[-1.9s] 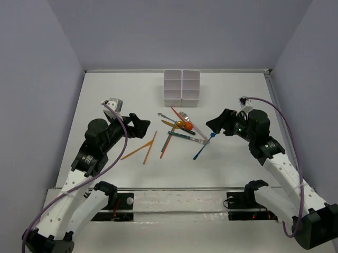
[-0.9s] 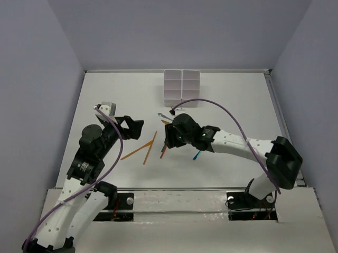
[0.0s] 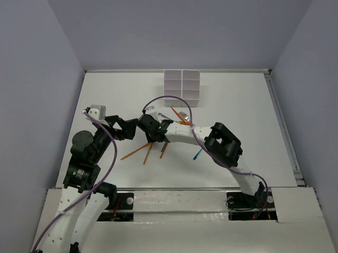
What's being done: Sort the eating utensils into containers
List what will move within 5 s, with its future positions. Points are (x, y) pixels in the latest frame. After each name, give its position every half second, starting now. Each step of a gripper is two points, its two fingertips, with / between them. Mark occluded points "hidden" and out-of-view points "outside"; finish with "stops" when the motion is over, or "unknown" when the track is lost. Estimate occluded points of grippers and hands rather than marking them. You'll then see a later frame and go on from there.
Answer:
light orange chopstick: (150, 148) (152, 148) (155, 147) (162, 136) (171, 106) (179, 72) (179, 64) (177, 64) (175, 65) hidden (177, 81)
right gripper: (149, 142)/(153, 142) (151, 141)/(154, 141) (154, 142)/(156, 142) (159, 132)/(162, 132) (169, 102)/(172, 103) (177, 72)/(181, 73) (177, 66)/(180, 67) (175, 67)/(179, 68) (174, 68)/(177, 69) (170, 74)/(176, 76) (180, 72)/(188, 75)

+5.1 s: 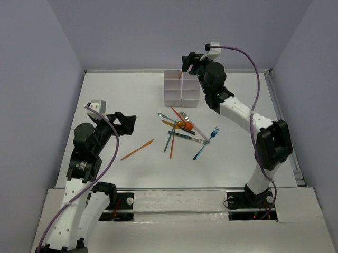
blue metallic fork: (206, 143) (206, 143) (206, 143) (206, 143) (209, 143) (213, 141) (215, 138) (218, 136) (217, 121) (208, 82) (199, 65)
right gripper: (183, 71)/(191, 74) (205, 122)/(213, 125) (205, 140)/(214, 142) (200, 149)/(209, 149) (205, 148)/(211, 148) (212, 144)/(215, 144) (213, 140)/(216, 140) (216, 138)/(219, 138) (214, 125)/(218, 125) (204, 91)/(207, 92) (196, 77)/(199, 77)

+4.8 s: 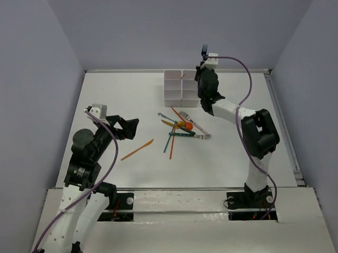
blue metallic fork: (202, 64) (196, 67) (194, 73) (195, 77) hidden (200, 79) stops
orange plastic knife: (137, 150) (137, 150) (137, 150) (137, 150) (137, 150) (137, 150) (137, 149) (137, 148) (142, 149) (145, 149) (151, 133)
left gripper: (118, 115)/(139, 119) (119, 114)/(139, 118) (118, 114)/(138, 118) (117, 114)/(136, 117) (114, 114)/(135, 116) (112, 114)/(133, 116) (109, 114)/(130, 116) stops
right gripper: (198, 75)/(201, 76) (193, 78)/(196, 79) (189, 81)/(194, 82) (186, 86)/(193, 89) (174, 109)/(181, 112) (144, 152)/(152, 149) (135, 153)/(142, 150) (135, 150)/(138, 149) (141, 152)/(144, 150) (145, 153)/(148, 151) (152, 138)/(155, 136)

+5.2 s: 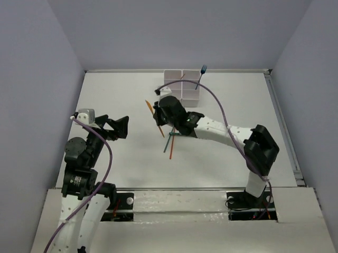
orange plastic knife: (155, 119) (164, 86) (170, 66) (170, 73) (168, 83) (167, 87) stops
green-handled fork: (190, 135) (190, 135) (190, 135) (190, 135) (190, 135) (190, 135) (190, 135) (190, 135) (190, 135) (195, 145) (195, 148)
right gripper: (157, 124)/(160, 123) (165, 97)/(168, 96) (170, 80)/(173, 80) (170, 85)/(174, 85) (168, 88)/(174, 89) (173, 90)/(181, 92) (178, 106)/(186, 107) (178, 124)/(185, 124) (176, 135)/(183, 135) (183, 145)/(189, 143) (185, 148)/(198, 146)

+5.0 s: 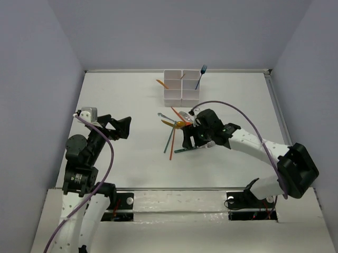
green-handled fork: (195, 148) (195, 146) (194, 143) (195, 143) (201, 146) (204, 133) (200, 87) (198, 60) (194, 69) (193, 77) hidden
right gripper: (185, 148)/(198, 146) (188, 155)/(199, 152) (185, 147)/(193, 145) (191, 144)/(194, 144) (199, 147)/(202, 147) (202, 136)/(206, 136) (198, 97)/(201, 97) (196, 73)/(199, 74) (191, 81)/(195, 81) (189, 86)/(195, 87) (198, 94)/(206, 95)

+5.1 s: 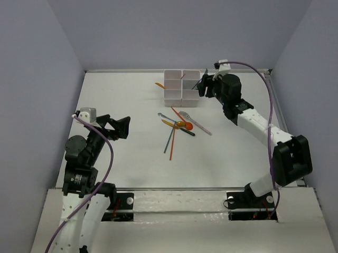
pink-handled fork: (195, 123) (195, 123) (196, 122) (197, 121) (200, 116) (197, 90) (189, 70) (191, 65) (192, 70) (197, 81) (200, 84)
right gripper: (201, 96)/(209, 97) (201, 122)/(210, 120) (197, 121)/(203, 119) (196, 121)/(200, 119) (198, 117)/(202, 115) (198, 98)/(201, 98) (189, 86)/(192, 86) (189, 82)/(192, 83) (190, 86)/(193, 86) (188, 84)/(195, 86) (192, 100)/(199, 103)

